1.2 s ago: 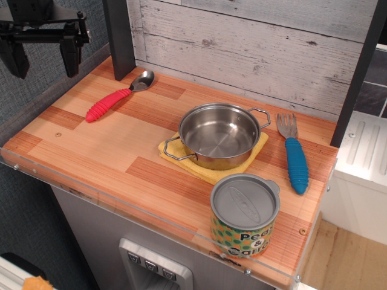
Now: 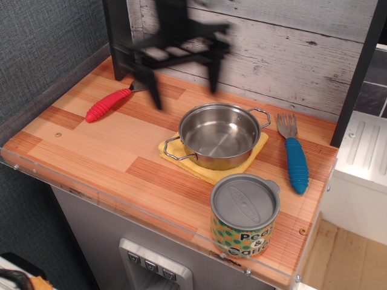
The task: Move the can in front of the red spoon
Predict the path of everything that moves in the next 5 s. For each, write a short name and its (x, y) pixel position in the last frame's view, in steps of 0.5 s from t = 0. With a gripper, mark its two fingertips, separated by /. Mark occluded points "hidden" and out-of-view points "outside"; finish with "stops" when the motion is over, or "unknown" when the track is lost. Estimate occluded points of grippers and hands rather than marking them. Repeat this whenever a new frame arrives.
peas and carrots can: (244, 216) (244, 216) (244, 216) (243, 216) (221, 207) (173, 187) (138, 173) (111, 160) (90, 148) (72, 137) (60, 134)
black robot gripper: (159, 109)/(213, 94) (267, 193)/(321, 177) (310, 268)/(361, 244) (272, 268)/(316, 241) (229, 247)/(271, 219) (180, 219)/(218, 190) (142, 208)/(180, 179) (114, 194)/(151, 166) (93, 176)/(130, 151) (75, 159)/(111, 137) (73, 148)/(109, 125)

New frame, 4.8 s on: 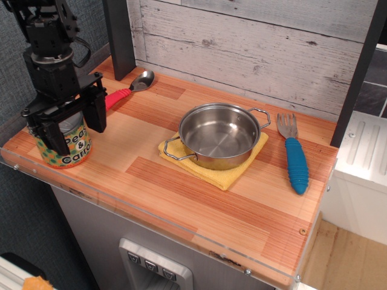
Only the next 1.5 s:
black robot gripper: (64, 155)/(99, 132) (92, 133)/(132, 113) (148, 94)/(199, 88) (186, 104)/(239, 105)

